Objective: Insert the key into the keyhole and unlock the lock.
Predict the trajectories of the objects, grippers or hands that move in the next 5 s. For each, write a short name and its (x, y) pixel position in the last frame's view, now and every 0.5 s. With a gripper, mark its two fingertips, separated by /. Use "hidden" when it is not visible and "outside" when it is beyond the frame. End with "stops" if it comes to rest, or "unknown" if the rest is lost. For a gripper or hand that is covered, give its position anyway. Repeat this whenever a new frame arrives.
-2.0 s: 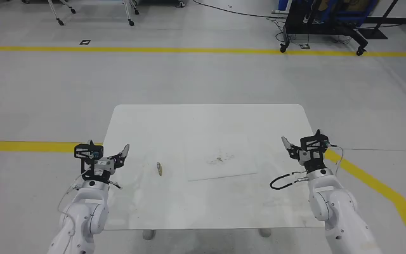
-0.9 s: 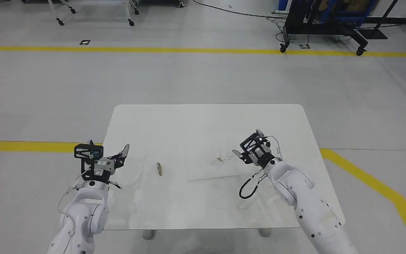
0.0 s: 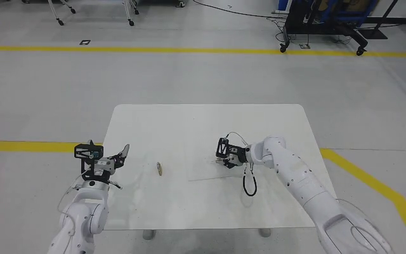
small metal key: (219, 159) (218, 157) (216, 154) (214, 152) (219, 138) (217, 138) (215, 138) (209, 141) (206, 143) stops
robot's left gripper: (91, 142)/(132, 146) (91, 142)/(132, 146) (91, 142)/(132, 146) (91, 142)/(132, 146) (91, 142)/(132, 146) (146, 136)/(162, 138) (180, 136)/(191, 134) (187, 143)/(191, 140) (199, 141)/(203, 141) stops
robot's right gripper: (216, 163)/(218, 154) (215, 158)/(215, 158) (216, 150)/(216, 150) (214, 151)/(214, 151) (220, 133)/(220, 133) (219, 131)/(219, 131) (218, 132)/(218, 132) (214, 133)/(214, 133) (202, 140)/(201, 140) (204, 136)/(204, 136) (203, 136)/(203, 136)

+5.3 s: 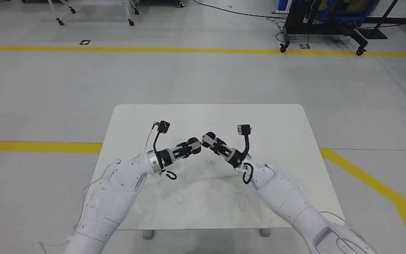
small metal key: (202, 142) (202, 143) (203, 143) (202, 143) (201, 142) (200, 141) (201, 141) (199, 138) (196, 136) (197, 144) (206, 161)
robot's left gripper: (202, 143)/(202, 143) (196, 137)/(197, 137) (200, 144)/(203, 143) (202, 143)/(202, 143) (200, 140)/(200, 140) (199, 140)/(199, 139) (200, 141)/(200, 140) (197, 138)/(197, 138) (193, 136)/(194, 136) (194, 143)/(194, 143) (203, 160)/(204, 160)
robot's right gripper: (203, 136)/(203, 136) (203, 138)/(203, 138) (204, 137)/(203, 137) (203, 137)/(203, 137) (202, 138)/(202, 138) (202, 139)/(202, 139) (201, 140)/(201, 140) (203, 140)/(201, 139) (208, 142)/(203, 141) (214, 154)/(213, 154) (214, 158)/(212, 160)

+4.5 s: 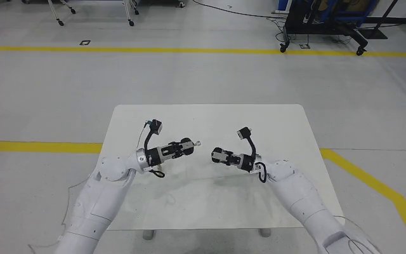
small metal key: (197, 144) (206, 161) (207, 163) (211, 161) (218, 157) (221, 157) (224, 157) stops
robot's left gripper: (194, 143)/(194, 143) (203, 160)/(204, 160) (206, 162)/(206, 162) (206, 161)/(206, 161) (194, 155)/(200, 152) (185, 148)/(195, 148) (133, 176)/(167, 186) (151, 166)/(166, 166) (156, 166)/(166, 167) (160, 168)/(161, 168) (161, 164)/(161, 165)
robot's right gripper: (214, 154)/(213, 154) (214, 158)/(212, 160) (208, 160)/(208, 162) (207, 163)/(207, 163) (220, 157)/(220, 157) (227, 156)/(227, 156) stops

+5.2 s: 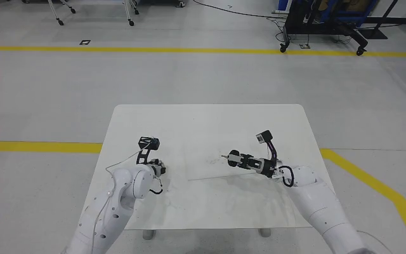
brass padlock: (159, 169) (159, 169) (159, 169) (159, 169) (159, 169) (159, 170) (164, 165) (180, 149) (182, 149) (183, 149) (191, 149)
robot's left gripper: (161, 165)/(161, 165) (160, 165)/(163, 165) (161, 166)/(161, 166) (155, 167)/(166, 169) (157, 171)/(162, 172) (158, 170)/(158, 170) (161, 166)/(162, 166) (181, 147)/(182, 147) (181, 147)/(182, 147) (181, 147)/(182, 147) (187, 148)/(187, 148)

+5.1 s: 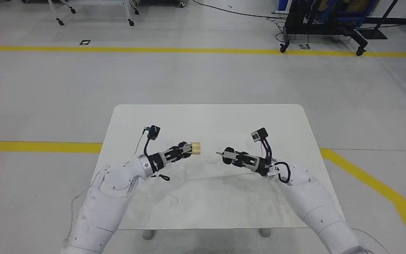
small metal key: (221, 154) (215, 136) (205, 137) (205, 140) (214, 139) (219, 143) stops
brass padlock: (193, 149) (201, 149) (197, 150) (190, 149) (193, 145) (203, 140) (207, 136) (209, 133) stops
robot's left gripper: (192, 146)/(192, 146) (201, 147)/(201, 146) (199, 148)/(199, 148) (193, 142)/(193, 141) (195, 142)/(195, 142) (211, 132)/(211, 132) stops
robot's right gripper: (222, 153)/(222, 153) (215, 134)/(215, 134) (205, 136)/(205, 136) (211, 137)/(211, 137) (212, 137)/(212, 137) (223, 143)/(222, 143) (219, 143)/(219, 144) (214, 141)/(214, 142) (217, 140)/(217, 140) stops

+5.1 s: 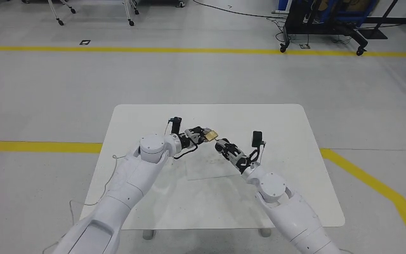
small metal key: (217, 141) (215, 140) (213, 133) (213, 132) (213, 132) (213, 132) (214, 133) (217, 134) (217, 138) (216, 146) (219, 164)
brass padlock: (210, 134) (211, 136) (208, 127) (208, 126) (208, 127) (208, 127) (209, 128) (212, 129) (213, 131) (213, 138) (216, 157)
robot's left gripper: (211, 131)/(211, 130) (214, 134)/(214, 133) (209, 124)/(210, 123) (209, 120)/(209, 120) (210, 121)/(210, 121) (210, 122)/(210, 122) (211, 123)/(211, 122) (212, 122)/(213, 122) (215, 124)/(215, 124) (214, 128)/(214, 128) (216, 152)/(216, 152)
robot's right gripper: (218, 140)/(218, 140) (215, 140)/(216, 140) (216, 133)/(217, 147) (221, 131)/(214, 151) (218, 130)/(214, 139) (216, 132)/(216, 133) (214, 132)/(214, 133) (215, 135)/(214, 135) (222, 135)/(222, 135) (240, 125)/(227, 146) (275, 122)/(251, 144)

